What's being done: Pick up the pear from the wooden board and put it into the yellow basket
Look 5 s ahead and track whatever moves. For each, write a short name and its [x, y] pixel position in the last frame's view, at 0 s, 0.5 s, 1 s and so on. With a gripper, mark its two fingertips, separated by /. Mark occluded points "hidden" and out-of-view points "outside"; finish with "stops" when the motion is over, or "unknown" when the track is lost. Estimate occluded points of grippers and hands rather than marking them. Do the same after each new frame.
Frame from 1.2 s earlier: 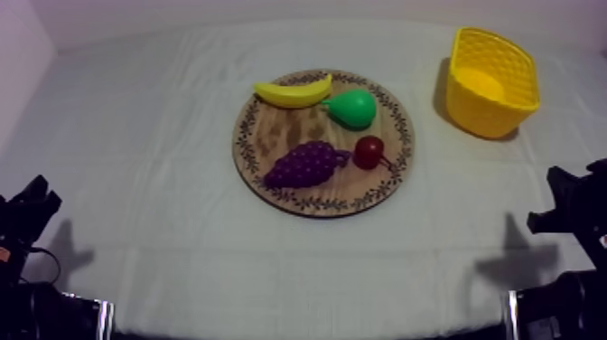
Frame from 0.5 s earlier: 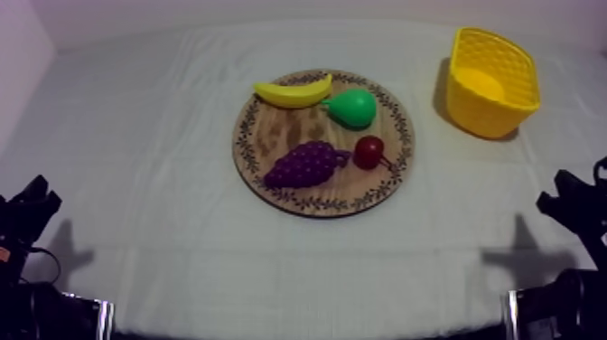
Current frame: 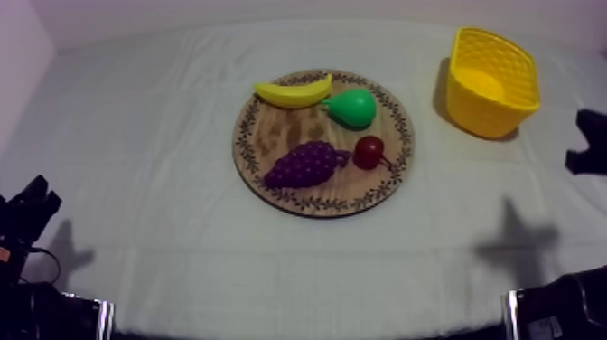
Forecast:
green toy pear: [352, 108] [352, 108] [352, 108] [352, 108] [352, 108] [352, 108] [352, 108] [352, 108] [388, 77] [485, 22] [506, 42]
robot's right gripper: [581, 108]/[582, 108] outside [440, 26]/[440, 26] [429, 44]/[429, 44] [416, 65]/[436, 32] [381, 93]/[401, 56] [354, 114]/[374, 81] [346, 122]/[363, 93] [382, 98]/[399, 70] [493, 25]/[516, 3] [517, 55]/[541, 41]

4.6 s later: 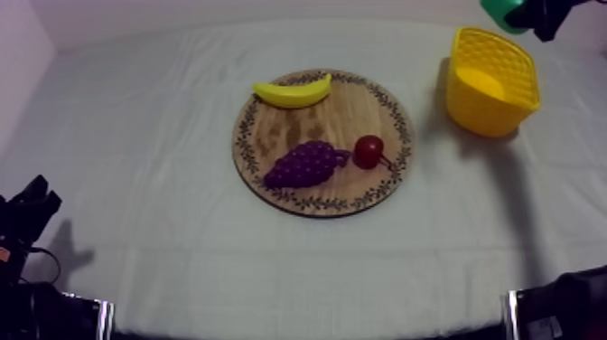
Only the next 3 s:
green toy pear: [506, 10] [506, 50] [496, 85] [497, 95] stops
robot's right gripper: [510, 24]/[533, 4] [512, 61]/[536, 48] [486, 92]/[508, 80] [483, 95]/[509, 80] [515, 84]/[518, 83] [547, 126]/[548, 126] [551, 175]/[552, 175]

